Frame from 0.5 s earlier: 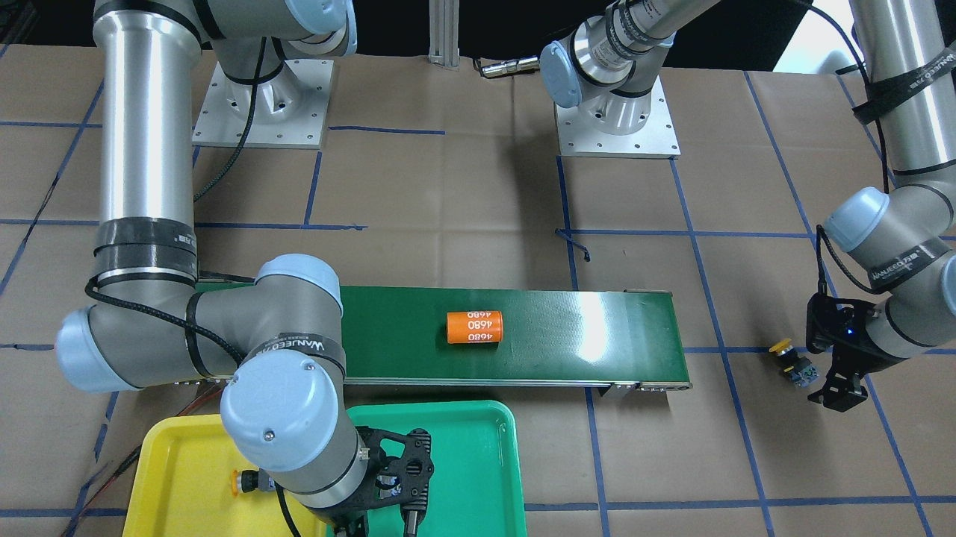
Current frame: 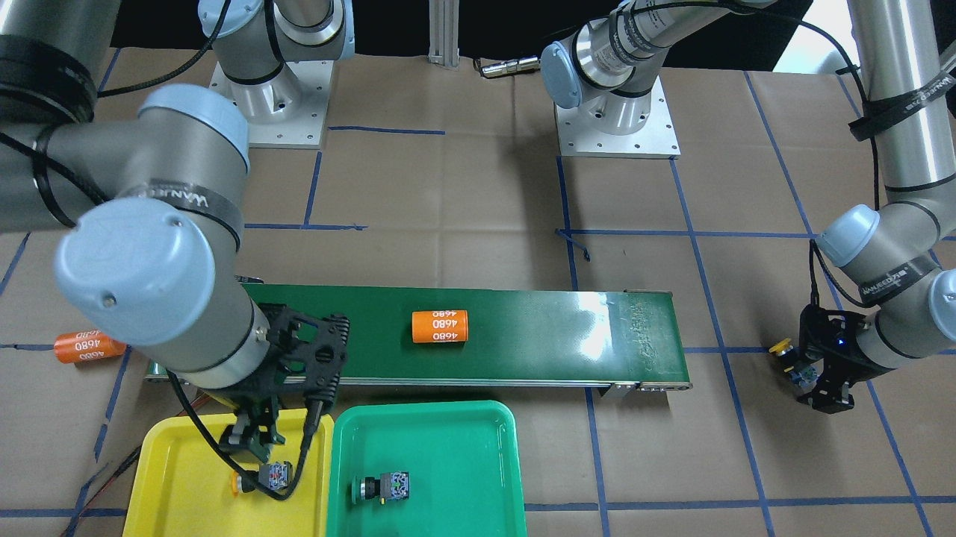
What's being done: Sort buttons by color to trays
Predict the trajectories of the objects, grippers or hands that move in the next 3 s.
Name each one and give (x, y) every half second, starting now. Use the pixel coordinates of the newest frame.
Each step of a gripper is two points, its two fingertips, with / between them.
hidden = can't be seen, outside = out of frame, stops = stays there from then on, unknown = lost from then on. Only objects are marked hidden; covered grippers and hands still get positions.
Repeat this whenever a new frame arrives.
orange cylinder marked 4680: (439, 325) (407, 325) (374, 324) (349, 323) (321, 322) (284, 322) (246, 321)
robot's left gripper: (800, 400)/(801, 361) (800, 391)/(800, 368) (803, 377)/(803, 377) stops
robot's right gripper: (299, 363)/(280, 440) (273, 259)/(255, 324) (278, 248)/(261, 308) (277, 248)/(260, 308) (273, 249)/(257, 310) (270, 260)/(251, 320) (268, 251)/(248, 311)

